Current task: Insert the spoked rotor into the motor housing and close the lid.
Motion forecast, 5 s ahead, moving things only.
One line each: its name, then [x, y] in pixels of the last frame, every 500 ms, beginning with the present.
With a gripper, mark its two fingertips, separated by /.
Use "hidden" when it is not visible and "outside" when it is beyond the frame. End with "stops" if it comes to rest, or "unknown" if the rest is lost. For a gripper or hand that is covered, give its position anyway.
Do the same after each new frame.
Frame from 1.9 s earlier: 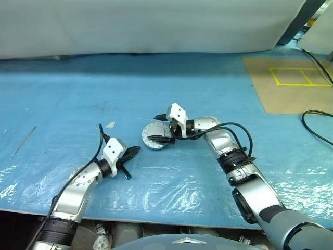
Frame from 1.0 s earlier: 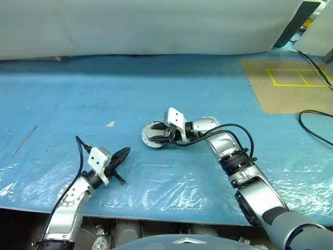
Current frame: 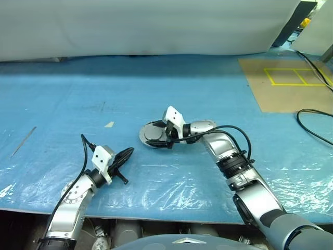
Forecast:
round silver motor housing: [153, 135] [152, 134] [151, 133] [150, 132] [149, 130] [146, 131] [137, 143] [135, 142] [132, 141] stops
left gripper: [132, 147]/[134, 149] [132, 146]/[134, 147] [133, 144]/[134, 145] [132, 145]/[134, 146] [132, 146]/[134, 147] [132, 146]/[134, 147] [116, 141]/[118, 143] [115, 143]/[117, 144] [115, 144]/[117, 146] [117, 144]/[118, 146] [124, 140]/[126, 141]
right gripper: [146, 142]/[152, 124] [145, 141]/[150, 123] [144, 139]/[147, 122] [143, 137]/[144, 120] [143, 136]/[142, 120] [142, 140]/[138, 123] [134, 150]/[130, 132] [131, 149]/[128, 131] [128, 147]/[126, 130] stops

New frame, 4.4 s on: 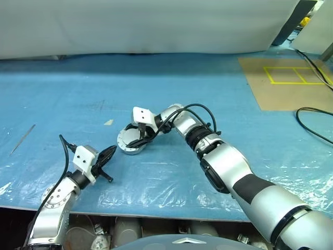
round silver motor housing: [132, 141] [133, 140] [133, 140] [134, 139] [133, 139] [131, 139] [125, 141] [121, 136] [123, 106] [121, 97] [114, 100]
left gripper: [115, 145]/[117, 147] [123, 141]/[124, 142] [130, 136]/[132, 138] [136, 133]/[138, 134] [134, 134]/[136, 136] [131, 133]/[132, 135] [125, 131]/[127, 133] [121, 128]/[123, 129] [104, 123]/[106, 125] [104, 109]/[106, 114] [111, 96]/[112, 104]
right gripper: [126, 146]/[125, 129] [128, 147]/[126, 128] [131, 147]/[128, 127] [132, 145]/[130, 124] [134, 133]/[137, 118] [138, 137]/[142, 139] [124, 139]/[133, 147] [125, 139]/[129, 144] [125, 112]/[129, 117] [124, 104]/[128, 109] [119, 106]/[123, 111]

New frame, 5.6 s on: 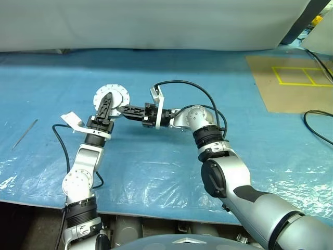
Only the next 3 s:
round silver motor housing: [111, 102] [113, 101] [102, 98] [91, 96] [50, 109] [59, 119] [53, 126]
left gripper: [110, 92]/[111, 103] [108, 94]/[109, 104] [96, 92]/[98, 102] [84, 90]/[87, 100] [41, 104]/[48, 114] [54, 113]/[58, 123] [23, 123]/[46, 135]
right gripper: [117, 108]/[121, 113] [118, 97]/[125, 107] [117, 97]/[125, 106] [116, 96]/[124, 105] [120, 95]/[125, 101] [117, 96]/[121, 100] [118, 103]/[119, 105]

